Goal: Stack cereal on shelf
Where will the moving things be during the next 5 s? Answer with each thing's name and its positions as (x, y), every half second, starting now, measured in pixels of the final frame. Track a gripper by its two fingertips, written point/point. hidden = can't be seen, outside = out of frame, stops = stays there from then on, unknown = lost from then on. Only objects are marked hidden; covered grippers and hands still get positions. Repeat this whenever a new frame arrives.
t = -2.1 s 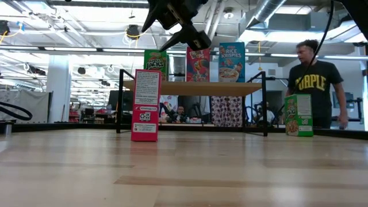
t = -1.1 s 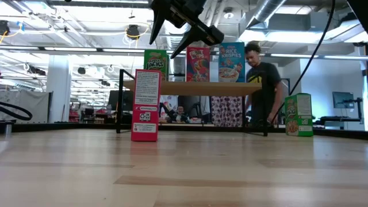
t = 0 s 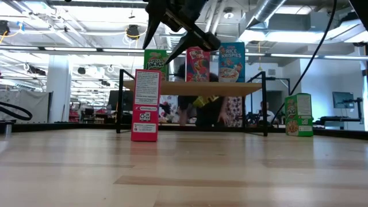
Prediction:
red Froot Loops box: (146, 105) (140, 106) (139, 106) (139, 106) (139, 106) (138, 103) (146, 65) (156, 20) (167, 25) (169, 36) (171, 46)
robot's right gripper: (144, 52)/(166, 68) (135, 77)/(159, 93) (140, 82)/(155, 91) (143, 82)/(153, 89) (141, 76)/(145, 79) (142, 76)/(142, 76) (151, 40)/(151, 40) outside (175, 10)/(175, 10) (178, 26)/(178, 26) (179, 31)/(179, 31)

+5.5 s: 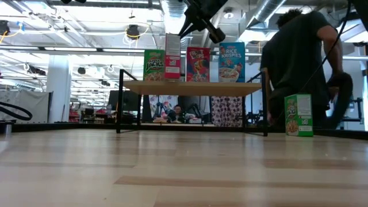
robot's left gripper: outside outside outside outside outside (84, 2)/outside (84, 2)/outside (84, 2)/outside (83, 3)/outside (81, 7)/(76, 2) (76, 3)/outside
robot's right gripper: (177, 40)/(177, 40) (177, 40)/(180, 44) (177, 41)/(180, 45) (177, 40)/(180, 44) (176, 40)/(180, 44) (178, 34)/(181, 38) (174, 15)/(177, 20) outside/(178, 3) (160, 6)/(165, 12) (159, 19)/(163, 24) outside/(129, 4)

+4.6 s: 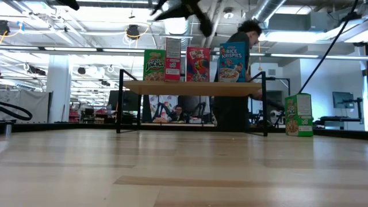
robot's left gripper: (80, 8)/(74, 3) (75, 2)/outside (71, 1)/outside (71, 1)/outside (71, 1)/outside (71, 1)/outside (71, 1)/outside (71, 1)/outside (70, 2)/outside (68, 5)/outside (66, 4)/outside
robot's right gripper: (153, 19)/(157, 24) (122, 3)/(127, 8) (139, 42)/(144, 45) (149, 55)/(153, 58) (158, 65)/(163, 67) (154, 65)/(159, 68) (156, 67)/(160, 70) (161, 71)/(165, 73) (171, 72)/(175, 74) (166, 56)/(171, 58) (150, 19)/(154, 22)

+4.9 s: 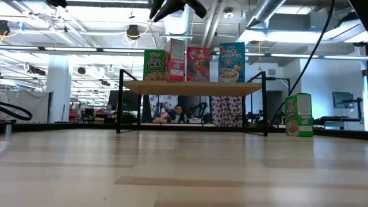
robot's right gripper: (152, 24)/(157, 27) (149, 9)/(156, 16) (159, 28)/(174, 38) (158, 13)/(171, 27) outside/(182, 6) outside (181, 2)/(193, 16) (175, 17)/(191, 31) (160, 27)/(176, 42) (154, 28)/(170, 43) (157, 32)/(174, 46)

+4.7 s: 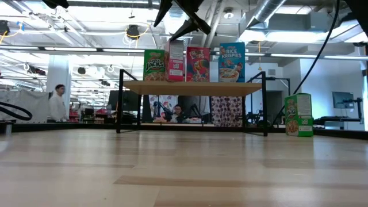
robot's right gripper: (154, 29)/(171, 44) (160, 36)/(177, 48) (167, 34)/(184, 46) (154, 20)/(171, 35) (150, 33)/(167, 44) (155, 36)/(173, 47) (163, 43)/(180, 52) (166, 42)/(184, 50) (150, 4)/(164, 17) (156, 17)/(166, 26) (153, 15)/(164, 26)

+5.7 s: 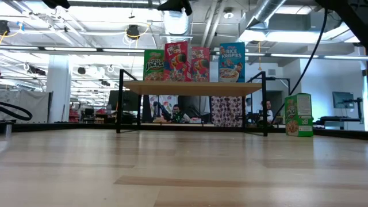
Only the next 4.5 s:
robot's left gripper: (70, 6)/outside outside outside (140, 6)/(141, 6) (150, 41)/(153, 42) (159, 57)/(161, 57) (166, 67)/(167, 68) (169, 65)/(170, 65) (165, 61)/(167, 62) (158, 59)/(159, 58)
robot's right gripper: outside/(158, 12) outside/(167, 2) outside outside outside outside/(203, 6) (196, 1)/(202, 11) stops

